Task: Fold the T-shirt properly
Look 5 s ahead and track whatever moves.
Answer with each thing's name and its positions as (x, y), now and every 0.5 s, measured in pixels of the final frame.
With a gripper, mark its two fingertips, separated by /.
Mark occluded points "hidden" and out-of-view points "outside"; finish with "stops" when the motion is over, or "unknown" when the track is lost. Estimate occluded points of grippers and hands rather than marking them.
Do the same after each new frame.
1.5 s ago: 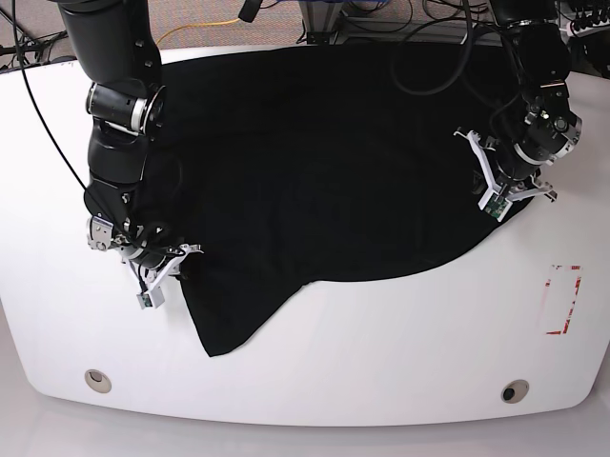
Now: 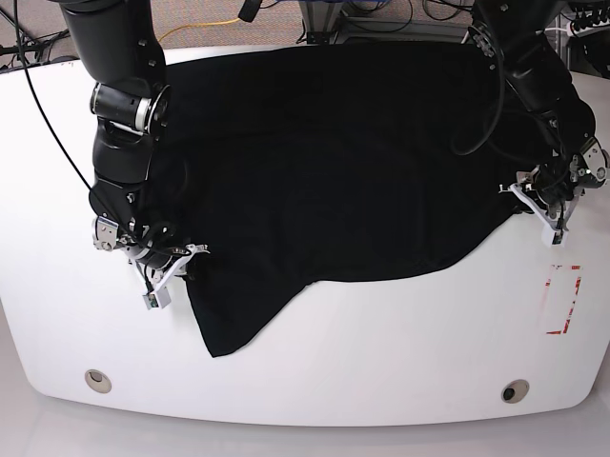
robot's left gripper: (526, 217)/(517, 217) (522, 221)/(516, 219) (553, 214)/(527, 206) (569, 196)/(539, 196) (555, 195)/(532, 196) (548, 210)/(542, 209) (487, 192)/(475, 184) (525, 211)/(496, 199) (561, 205)/(538, 205) (569, 215)/(547, 219) (584, 244)/(563, 249)

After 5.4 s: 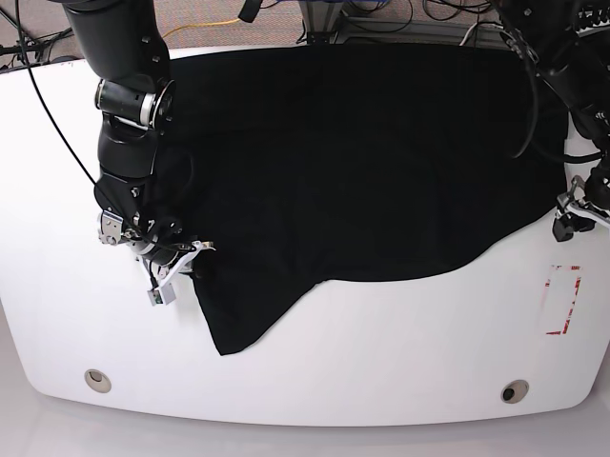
robot's left gripper: (585, 240)/(566, 248) (573, 216)/(555, 223) (565, 204)/(549, 210) (545, 221)/(540, 222) (478, 195)/(471, 190) (477, 172)/(462, 162) (562, 231)/(531, 227) (581, 214)/(555, 227) (568, 212)/(544, 228) (547, 223)/(520, 237) (538, 224)/(528, 230)

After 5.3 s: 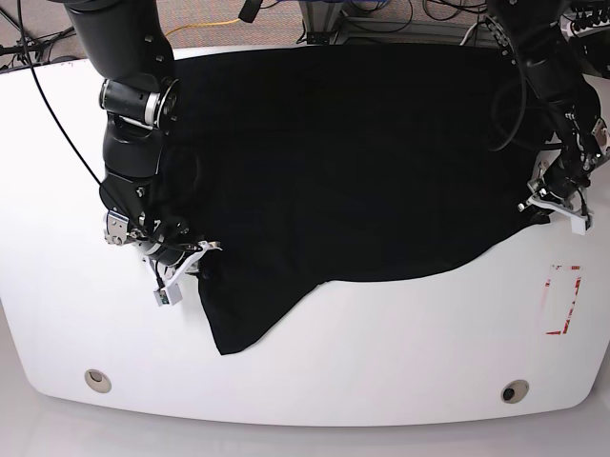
black T-shirt: (345, 170) (347, 170) (350, 172) (354, 174) (356, 175) (354, 179) (349, 197) (345, 188) (343, 160) (335, 153) (331, 149)
robot's left gripper: (539, 225)/(536, 227) (561, 248)/(560, 249) (574, 283)/(573, 284) (568, 294)/(567, 294) (570, 294)/(569, 294) (571, 296)/(570, 296) (576, 305)/(575, 305) (565, 286)/(564, 286) (563, 223)/(561, 222) (565, 189)/(563, 188) (573, 177)/(543, 170)
robot's right gripper: (213, 273)/(209, 273) (201, 272)/(196, 273) (191, 295)/(186, 296) (192, 304)/(164, 309) (208, 283)/(182, 285) (197, 286)/(195, 286) (163, 320)/(162, 320) (140, 287)/(138, 288) (146, 222)/(145, 223) (137, 171)/(135, 172) (133, 162)/(93, 174)

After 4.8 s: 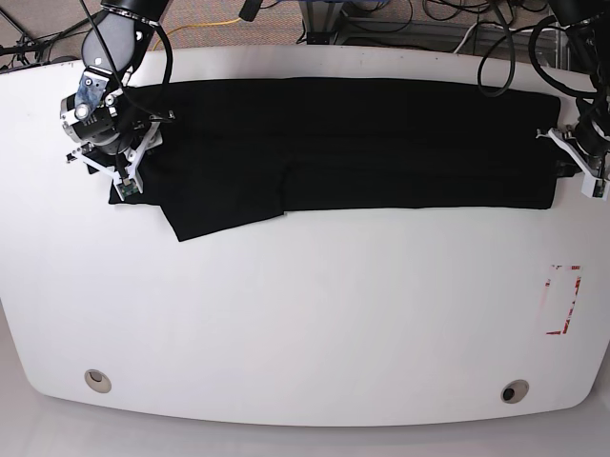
robot's left gripper: (565, 184)/(559, 183) (574, 211)/(541, 201) (541, 199)/(508, 188) (541, 190)/(508, 179) (538, 181)/(506, 171) (526, 178)/(495, 168) (530, 172)/(500, 163) (532, 174)/(502, 165) (549, 203)/(519, 197) (568, 180)/(548, 185) (545, 177)/(524, 180)
robot's right gripper: (149, 155)/(122, 164) (142, 190)/(101, 200) (171, 227)/(136, 233) (199, 236)/(172, 241) (194, 231)/(192, 232) (168, 204)/(166, 205) (138, 148)/(136, 148) (136, 128)/(100, 136) (181, 144)/(146, 153) (185, 142)/(173, 144) (184, 143)/(172, 144)

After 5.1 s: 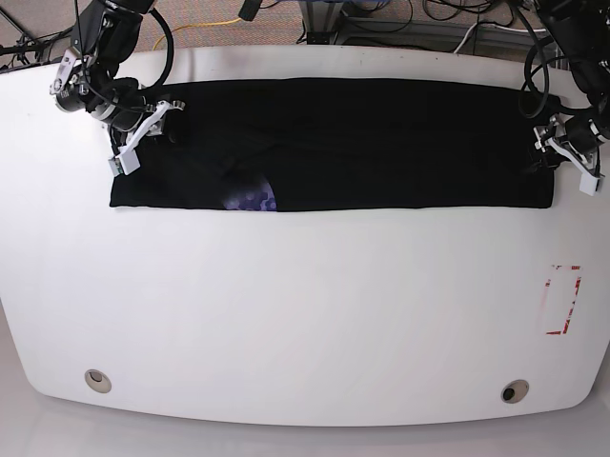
black T-shirt: (333, 144) (333, 144) (333, 144) (333, 144) (324, 146) (303, 150) (276, 150) stops
robot's left gripper: (546, 176)/(525, 179) (578, 177)/(556, 180) (571, 166)/(548, 168) (544, 172)/(521, 173) (539, 171)/(536, 171) (445, 189)/(441, 186) (356, 181)/(352, 177) (342, 180)/(338, 177) (337, 193)/(323, 183) (322, 214)/(300, 189) (426, 180)/(407, 166)
robot's right gripper: (184, 143)/(172, 144) (185, 143)/(173, 144) (185, 143)/(173, 145) (185, 143)/(173, 145) (185, 143)/(173, 145) (184, 144)/(172, 145) (184, 144)/(172, 146) (184, 144)/(172, 146) (185, 144)/(172, 145) (185, 147)/(173, 149) (182, 155)/(169, 157)

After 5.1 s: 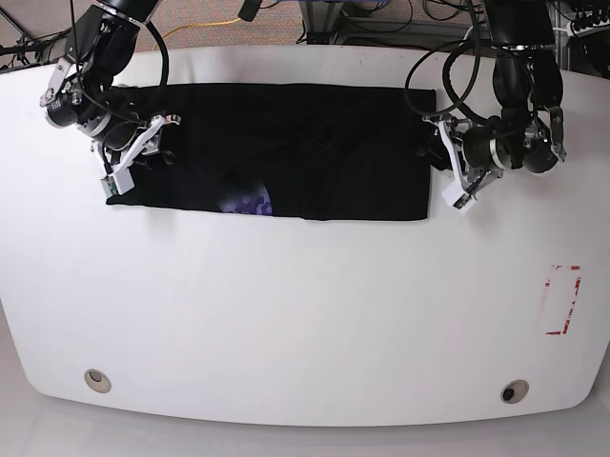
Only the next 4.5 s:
black T-shirt: (272, 150) (264, 150) (255, 149) (251, 149) (251, 149) (268, 147) (260, 149) (271, 153) (282, 158) (276, 160)
robot's left gripper: (429, 170)/(411, 158) (372, 151)/(357, 132) (330, 126)/(321, 101) (418, 168)/(402, 154) (409, 155)/(401, 149) (434, 169)/(426, 163) (429, 174)/(421, 168) (409, 171)/(401, 166) (413, 186)/(404, 179) (371, 153)/(363, 147)
robot's right gripper: (180, 164)/(163, 168) (147, 167)/(106, 169) (147, 159)/(106, 162) (109, 160)/(77, 151) (109, 160)/(84, 146) (141, 157)/(129, 152) (126, 167)/(123, 167) (200, 188)/(197, 189) (199, 186)/(196, 187) (208, 187)/(205, 188)

